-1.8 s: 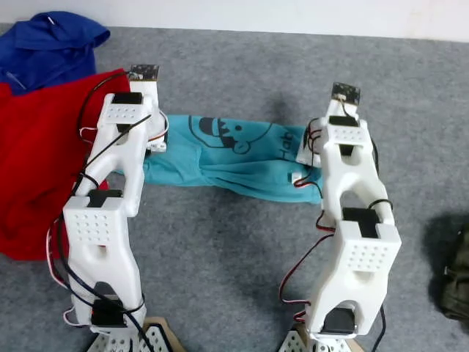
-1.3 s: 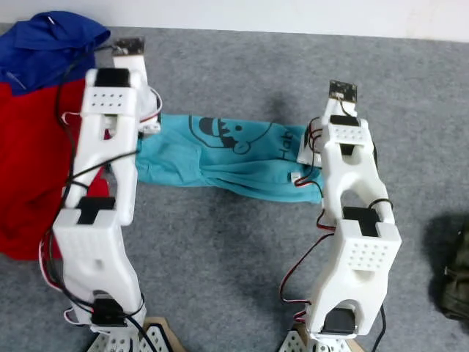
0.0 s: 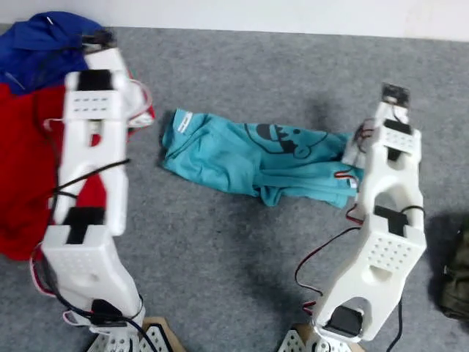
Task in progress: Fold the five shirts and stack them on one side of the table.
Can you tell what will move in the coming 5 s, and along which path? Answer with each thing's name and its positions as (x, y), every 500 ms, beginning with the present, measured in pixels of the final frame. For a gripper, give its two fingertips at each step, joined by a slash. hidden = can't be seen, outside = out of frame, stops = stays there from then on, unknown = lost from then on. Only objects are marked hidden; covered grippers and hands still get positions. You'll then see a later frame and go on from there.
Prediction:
teal printed shirt: (262, 158) (261, 157) (260, 157) (260, 157) (260, 157) (252, 155) (242, 152) stops
left gripper: (128, 125)/(139, 125) (140, 131)/(149, 130) (151, 137)/(158, 136) (148, 122)/(155, 121) (177, 138)/(183, 139) (168, 143)/(174, 143) (147, 142)/(153, 142) (146, 138)/(152, 138) (145, 133)/(152, 133) (144, 119)/(150, 119) (145, 121)/(151, 121)
right gripper: (358, 156)/(351, 154) (357, 157)/(350, 154) (356, 157)/(350, 154) (366, 155)/(352, 150) (360, 169)/(343, 165) (358, 176)/(339, 172) (357, 179)/(338, 175) (344, 174)/(324, 170) (336, 171)/(317, 166) (336, 168)/(319, 161) (336, 163)/(325, 159)

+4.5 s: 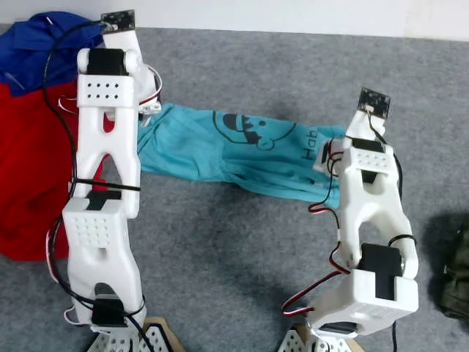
teal printed shirt: (239, 152) (240, 153) (243, 153) (259, 152) (264, 148) (238, 148) (232, 150) stops
left gripper: (144, 119)/(150, 119) (145, 121)/(151, 121) (145, 122)/(151, 122) (142, 122)/(148, 122) (135, 122)/(140, 121) (126, 124)/(131, 124) (121, 126)/(127, 126) (125, 126)/(130, 126) (130, 124)/(136, 124) stops
right gripper: (336, 168)/(319, 161) (336, 163)/(325, 159) (340, 159)/(333, 156) (363, 147)/(356, 144) (346, 125)/(339, 124) (256, 119)/(248, 120) (214, 128)/(201, 132) (222, 134)/(204, 139) (248, 135)/(233, 137) (235, 141)/(225, 144) (208, 156)/(198, 160)

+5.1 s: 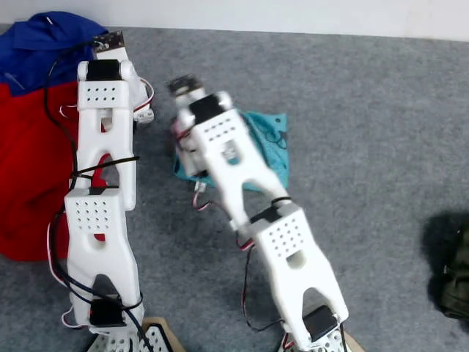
teal printed shirt: (231, 147) (231, 147) (231, 147) (230, 149) (230, 151) (226, 151) (225, 152) (224, 152) (222, 148) (289, 139) (363, 167)
left gripper: (131, 123)/(137, 123) (131, 123)/(137, 123) (171, 117)/(179, 119) (194, 137)/(200, 139) (216, 158)/(222, 160) (198, 153)/(203, 155) (184, 152)/(189, 154) (175, 151)/(181, 152) (171, 148)/(177, 149) (160, 144)/(165, 146) (158, 144)/(163, 145)
right gripper: (202, 160)/(193, 164) (239, 136)/(222, 141) (286, 160)/(266, 163) (292, 160)/(272, 161) (298, 159)/(278, 160) (291, 157)/(272, 158) (280, 156)/(262, 157) (267, 159)/(256, 160) (263, 158)/(256, 159) (327, 143)/(321, 141) (389, 177)/(385, 174)

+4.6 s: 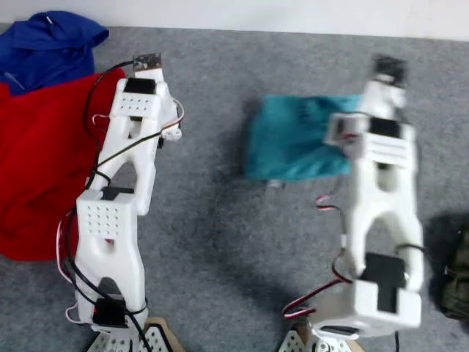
teal printed shirt: (306, 136) (377, 175) (448, 214) (460, 241) (458, 258) (457, 252) stops
left gripper: (158, 144)/(163, 145) (158, 144)/(163, 145) (158, 144)/(163, 145) (158, 144)/(163, 145) (158, 144)/(163, 145) (158, 143)/(163, 145) (145, 141)/(151, 142) (81, 135)/(89, 133) (29, 152)/(40, 147) (4, 204)/(14, 190) (7, 240)/(25, 224)
right gripper: (344, 139)/(337, 137) (401, 187)/(397, 183) (458, 235)/(457, 228) (468, 267)/(468, 260) (468, 288)/(468, 279) (468, 277)/(468, 258) (461, 238)/(459, 222) (423, 205)/(410, 193) (339, 206)/(321, 204) (310, 218)/(291, 219) (307, 220)/(288, 221)

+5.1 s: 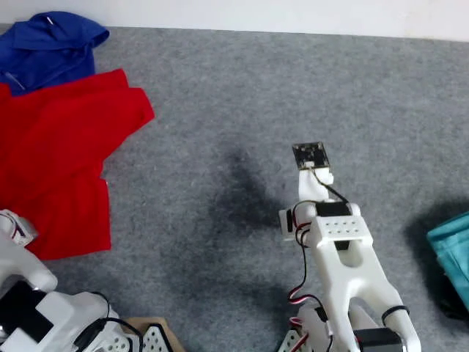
red shirt: (62, 161) (62, 161) (67, 156) (72, 150) (152, 144) (281, 137) (188, 152) (171, 159) (159, 173) (155, 176) (154, 177)
left gripper: (9, 246)/(29, 230) (0, 254)/(0, 246) (29, 226)/(32, 220) (59, 198)/(65, 195) (145, 133)/(155, 131) (268, 42)/(285, 40) (159, 59)/(174, 58) (87, 121)/(101, 119) (55, 155)/(86, 133) (87, 189)/(118, 176) (127, 216)/(156, 218)

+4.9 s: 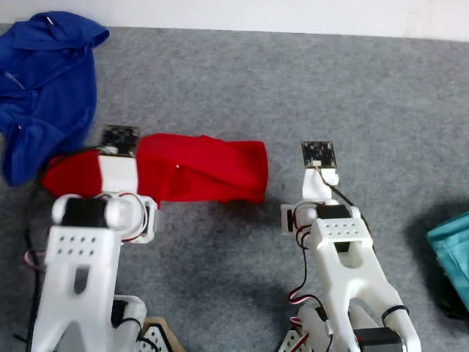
red shirt: (154, 177) (154, 177) (154, 177) (155, 172) (160, 182) (164, 192) (165, 196) (165, 196) (160, 195) (151, 193) (143, 192)
left gripper: (125, 216)/(154, 217) (134, 216)/(163, 221) (139, 216)/(149, 219) (138, 203)/(147, 205) (134, 208)/(156, 210) (131, 213)/(164, 215) (129, 213)/(159, 215) (127, 211)/(145, 212) (116, 196)/(130, 196) (101, 173)/(114, 171) (85, 149)/(98, 145)
right gripper: (309, 217)/(289, 218) (309, 217)/(289, 218) (309, 217)/(289, 218) (309, 217)/(289, 218) (309, 217)/(289, 218) (309, 217)/(289, 218) (309, 217)/(289, 218) (309, 217)/(289, 218) (304, 210)/(285, 210) (297, 198)/(278, 198) (289, 186)/(270, 185)

